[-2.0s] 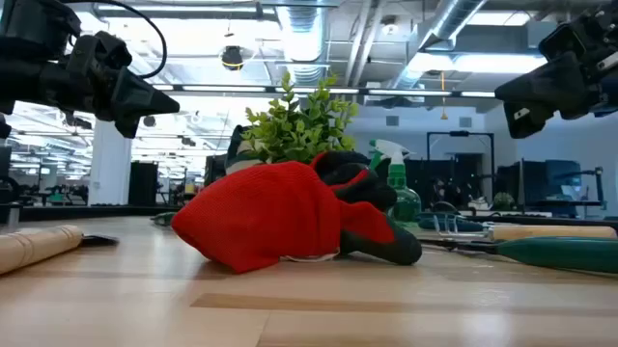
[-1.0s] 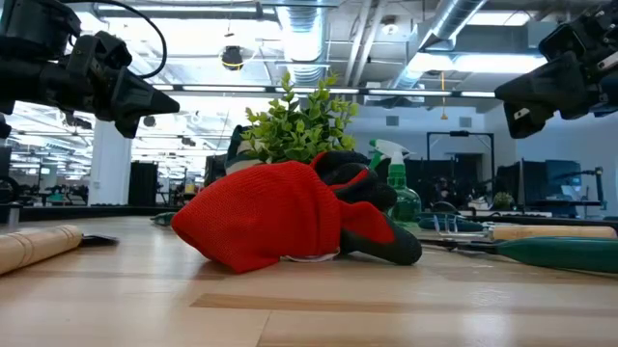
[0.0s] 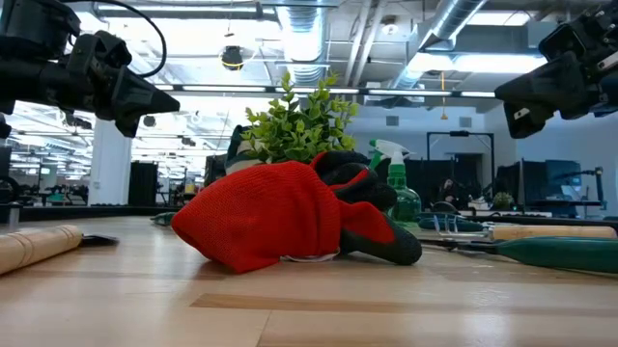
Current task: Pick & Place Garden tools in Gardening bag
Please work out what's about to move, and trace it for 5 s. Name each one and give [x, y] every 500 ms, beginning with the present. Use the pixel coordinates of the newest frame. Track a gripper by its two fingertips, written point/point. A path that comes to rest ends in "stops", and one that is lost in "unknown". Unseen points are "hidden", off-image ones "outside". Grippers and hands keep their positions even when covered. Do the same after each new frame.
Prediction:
robot's left gripper: [181, 107]/[181, 107] [181, 106]/[181, 106] [181, 105]/[181, 105] [182, 104]/[182, 104] [182, 104]/[182, 104] [182, 103]/[182, 103] [184, 67]/[184, 67] [209, 68]/[209, 68] [237, 36]/[236, 36] outside outside
robot's right gripper: [494, 94]/[494, 94] [494, 94]/[494, 94] [494, 95]/[494, 95] [494, 94]/[494, 94] [494, 95]/[494, 95] [494, 94]/[494, 94] [490, 63]/[490, 63] [477, 63]/[477, 63] [453, 35]/[453, 35] outside [414, 15]/[414, 15]

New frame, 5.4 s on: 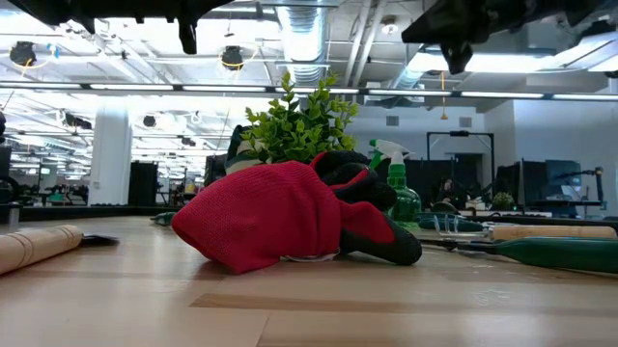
robot's left gripper: outside [239, 0]/[239, 0] [238, 29]/[238, 29] [257, 23]/[257, 23] [257, 35]/[257, 35] [254, 25]/[254, 25] [254, 25]/[254, 25] [254, 26]/[254, 25] [251, 36]/[251, 36] [250, 49]/[251, 49] [251, 49]/[251, 48]
robot's right gripper: [400, 38]/[400, 38] [398, 47]/[398, 47] [407, 61]/[407, 61] [405, 58]/[405, 58] [398, 93]/[398, 93] [390, 109]/[390, 109] [392, 119]/[394, 120] [396, 124]/[402, 126] [385, 117]/[394, 118] [388, 154]/[396, 152] [380, 153]/[386, 152]

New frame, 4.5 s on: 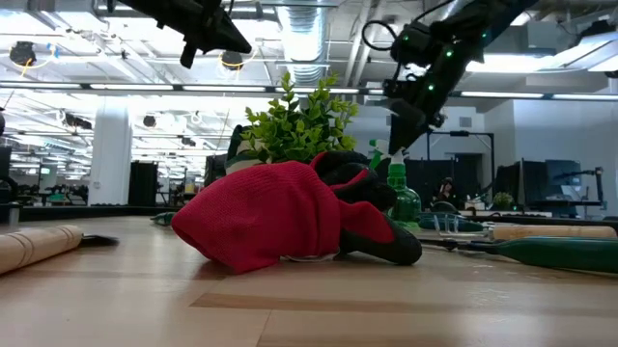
green spray bottle: [397, 188] [397, 188] [403, 185] [388, 122] [350, 77] [311, 59] [281, 93] [274, 132] [276, 151] [278, 156] hidden
robot's right gripper: [388, 154]/[396, 152] [380, 153]/[386, 152] [381, 150]/[383, 149] [375, 84]/[376, 84] [353, 25]/[355, 26] [312, 16]/[314, 19] [277, 51]/[279, 53] [269, 97]/[270, 99] [265, 108]/[267, 109] [265, 125]/[266, 127] [267, 137]/[268, 139]

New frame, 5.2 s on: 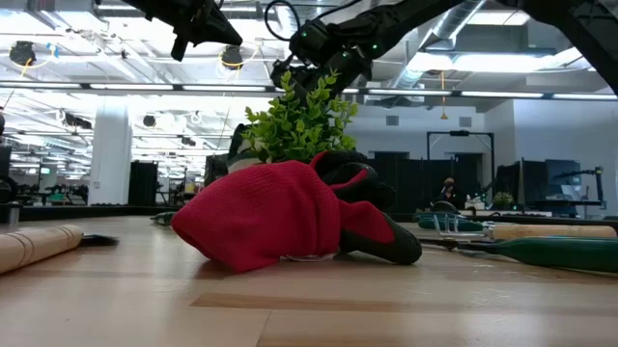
robot's right gripper: [265, 141]/[266, 142] [259, 134]/[267, 141] [273, 80]/[280, 92] [298, 33]/[305, 47] [309, 33]/[314, 47] [322, 49]/[323, 54] [328, 35]/[329, 40] [329, 23]/[330, 27] [351, 32]/[351, 35] [385, 48]/[386, 51] [421, 110]/[421, 113]

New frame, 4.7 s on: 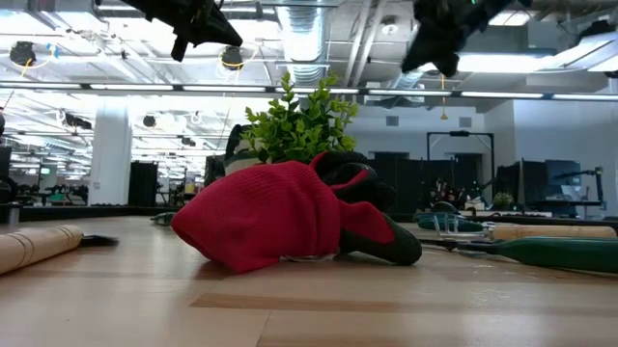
green-handled garden tool: [463, 226] [463, 226] [463, 226] [463, 226] [463, 226] [461, 223] [443, 179] [397, 106] [336, 74] [281, 70] [265, 95]
robot's right gripper: [402, 71]/[403, 75] [428, 137]/[429, 140] [429, 181]/[429, 183] [436, 208]/[436, 207] [445, 228]/[444, 225] [444, 230]/[444, 229] [428, 182]/[430, 181] [390, 94]/[392, 95] [316, 54]/[318, 57] [273, 67]/[275, 70] [259, 99]/[261, 101]

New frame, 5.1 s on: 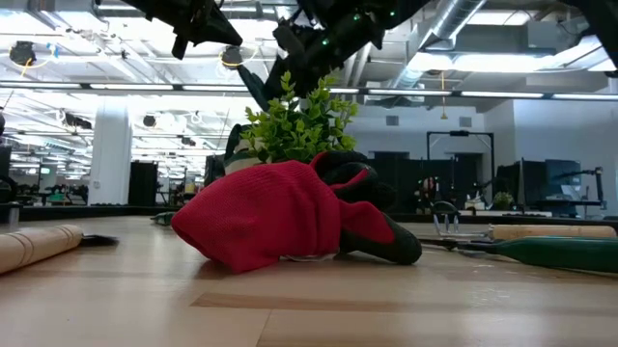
green-handled garden tool: [263, 102] [269, 128] hidden hidden hidden hidden hidden hidden hidden hidden hidden
robot's left gripper: [242, 42]/[242, 42] [242, 42]/[242, 42] [242, 42]/[242, 42] [242, 41]/[242, 41] [242, 41]/[242, 41] [240, 48]/[240, 47] [233, 61]/[233, 61] [233, 62]/[233, 62] [234, 61]/[234, 61] [220, 98]/[220, 98] [205, 131]/[205, 131]
robot's right gripper: [259, 100]/[261, 102] [266, 125]/[268, 126] [260, 142]/[262, 143] [263, 146]/[266, 148] [269, 114]/[277, 123] [291, 83]/[294, 87] [302, 87]/[303, 87] [311, 58]/[311, 58] [330, 43]/[331, 43] [349, 78]/[350, 78] [346, 91]/[346, 91]

